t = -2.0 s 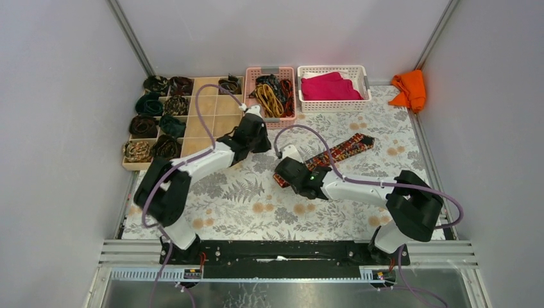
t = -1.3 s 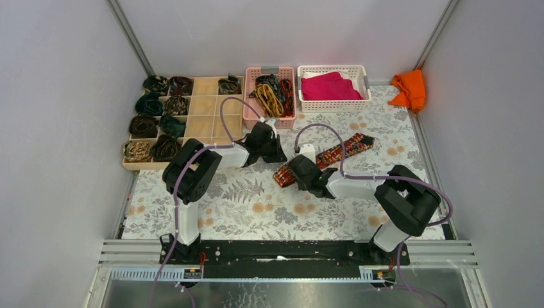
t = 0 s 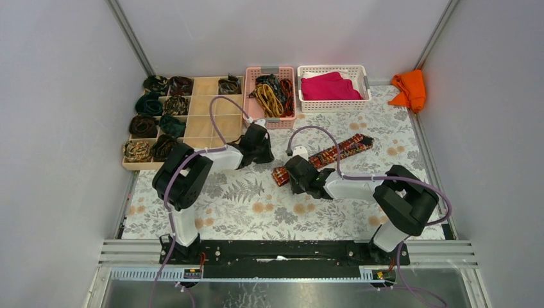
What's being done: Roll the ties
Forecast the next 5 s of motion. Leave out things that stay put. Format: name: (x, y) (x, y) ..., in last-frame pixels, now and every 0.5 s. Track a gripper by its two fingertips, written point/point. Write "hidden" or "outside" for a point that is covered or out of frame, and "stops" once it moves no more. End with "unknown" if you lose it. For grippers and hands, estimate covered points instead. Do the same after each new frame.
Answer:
robot's left gripper: (273, 158)/(273, 158) (278, 169)/(278, 169) (277, 165)/(277, 165) (274, 155)/(274, 155) (278, 163)/(278, 163) (278, 161)/(278, 161) (276, 153)/(276, 153) (287, 163)/(287, 163) (276, 152)/(276, 152) (270, 159)/(270, 159) (269, 160)/(269, 160)
robot's right gripper: (294, 185)/(294, 185) (281, 185)/(281, 185) (281, 189)/(281, 189) (291, 187)/(291, 187) (295, 175)/(295, 175) (297, 178)/(297, 178) (286, 180)/(286, 180) (288, 174)/(288, 174) (288, 175)/(288, 175) (283, 181)/(283, 181) (283, 180)/(283, 180)

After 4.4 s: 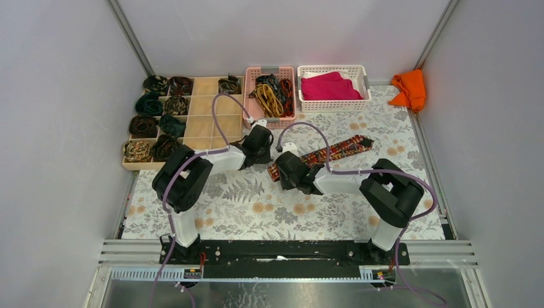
red patterned tie: (321, 157) (321, 157) (321, 157) (321, 157) (321, 157) (321, 157) (316, 159) (307, 163) (300, 166) (300, 168) (302, 171)
robot's left gripper: (269, 158)/(269, 158) (271, 160)/(271, 160) (243, 151)/(243, 151) (231, 154)/(231, 154) (232, 156)/(232, 156) (233, 156)/(233, 156) (236, 154)/(236, 154) (245, 155)/(245, 155) (258, 151)/(258, 151) (281, 161)/(281, 161) (282, 175)/(282, 175)
robot's right gripper: (283, 181)/(283, 181) (282, 180)/(282, 180) (285, 170)/(290, 168) (272, 179)/(284, 169) (266, 176)/(279, 165) (266, 180)/(278, 168) (274, 168)/(279, 165) (268, 173)/(270, 172) (264, 173)/(266, 173) (266, 172)/(268, 172) (270, 182)/(272, 182)

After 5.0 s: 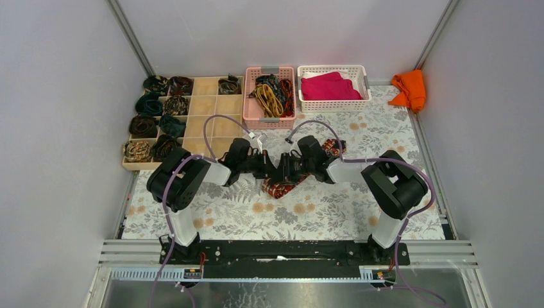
robot's left gripper: (282, 175)/(282, 175) (290, 171)/(290, 171) (290, 178)/(290, 178) (290, 177)/(290, 177) (283, 167)/(283, 167) (284, 166)/(284, 166) (283, 167)/(283, 167) (281, 170)/(281, 170) (282, 178)/(282, 178) (279, 165)/(279, 165) (291, 166)/(291, 166)
robot's right gripper: (270, 182)/(272, 182) (281, 172)/(282, 173) (290, 166)/(292, 166) (295, 173)/(296, 174) (295, 174)/(300, 175) (295, 165)/(305, 166) (300, 188)/(300, 188) (295, 198)/(295, 198) (286, 193)/(286, 193) (296, 194)/(296, 194) (296, 184)/(296, 184)

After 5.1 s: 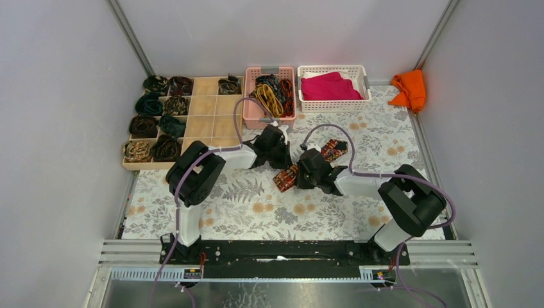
robot's left gripper: (293, 167)/(293, 167) (284, 159)/(284, 159) (278, 169)/(278, 169) (279, 175)/(279, 175) (281, 175)/(281, 175) (271, 167)/(271, 167) (250, 155)/(250, 155) (241, 157)/(241, 157) (238, 160)/(238, 160) stops
robot's right gripper: (296, 183)/(296, 183) (310, 188)/(310, 188) (311, 189)/(311, 189) (298, 197)/(298, 197) (290, 192)/(290, 192) (295, 190)/(295, 190) (295, 180)/(301, 177) (281, 188)/(293, 176) (277, 188)/(287, 175) stops

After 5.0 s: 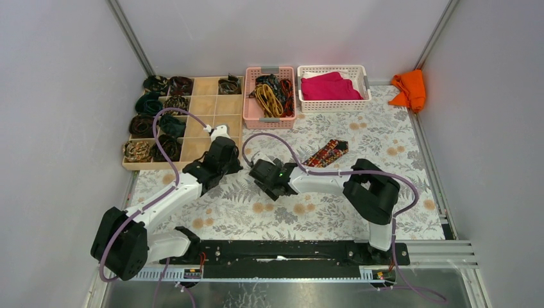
red patterned tie: (310, 166) (305, 168) (290, 176) (288, 178) (288, 179) (290, 180) (292, 181) (294, 182) (294, 181) (299, 182) (300, 183)
robot's left gripper: (239, 161)/(239, 161) (237, 160)/(237, 160) (234, 157)/(234, 157) (244, 155)/(244, 155) (267, 162)/(267, 162) (277, 179)/(277, 179) (282, 180)/(282, 180) (289, 182)/(289, 182) stops
robot's right gripper: (277, 191)/(288, 179) (281, 182)/(284, 179) (257, 188)/(260, 186) (263, 187)/(266, 187) (265, 184)/(268, 185) (269, 185)/(271, 186) (273, 184)/(276, 184) (283, 185)/(286, 185) (288, 182)/(291, 182) (294, 175)/(301, 175) (294, 174)/(305, 174)

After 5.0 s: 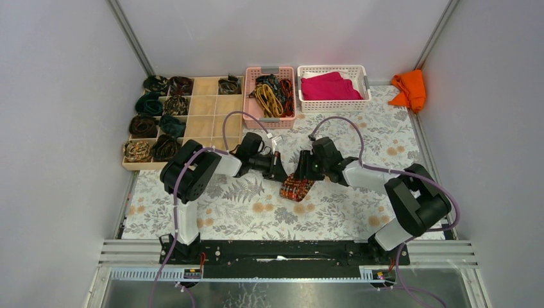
robot's left gripper: (291, 180)/(291, 180) (288, 180)/(288, 180) (295, 192)/(295, 192) (294, 190)/(294, 190) (292, 188)/(292, 188) (299, 197)/(299, 197) (289, 182)/(289, 182) (287, 177)/(287, 177) (292, 183)/(292, 183) (293, 187)/(293, 187) (293, 187)/(293, 187)
robot's right gripper: (295, 175)/(304, 175) (305, 170)/(309, 170) (311, 199)/(311, 199) (315, 199)/(315, 199) (317, 203)/(317, 203) (305, 203)/(305, 203) (313, 203)/(313, 203) (322, 184)/(325, 184) (320, 164)/(325, 165) (315, 164)/(321, 164) (316, 166)/(316, 166)

